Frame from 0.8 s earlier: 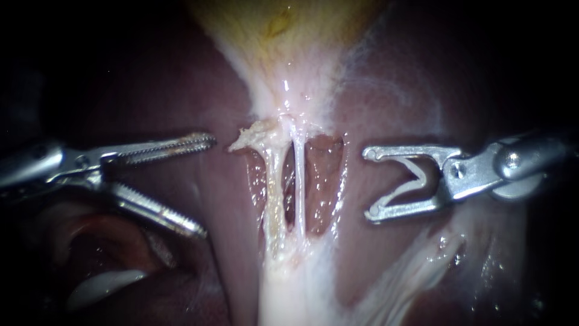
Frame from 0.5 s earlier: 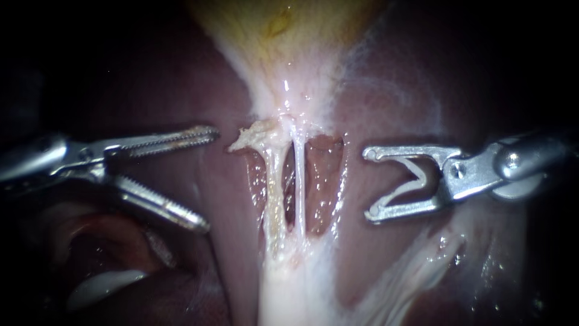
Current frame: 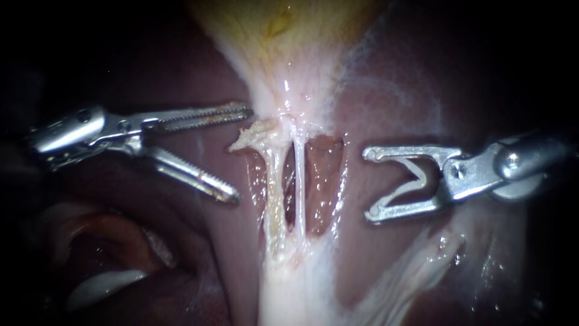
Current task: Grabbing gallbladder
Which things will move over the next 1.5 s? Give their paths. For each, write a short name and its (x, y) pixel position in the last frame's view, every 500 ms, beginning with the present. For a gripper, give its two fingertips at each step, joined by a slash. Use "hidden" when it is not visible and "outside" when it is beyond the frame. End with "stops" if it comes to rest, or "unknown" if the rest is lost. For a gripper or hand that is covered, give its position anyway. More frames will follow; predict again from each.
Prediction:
left gripper: (251, 111)/(238, 198) (263, 125)/(257, 167) (268, 136)/(267, 141) (249, 133)/(248, 139)

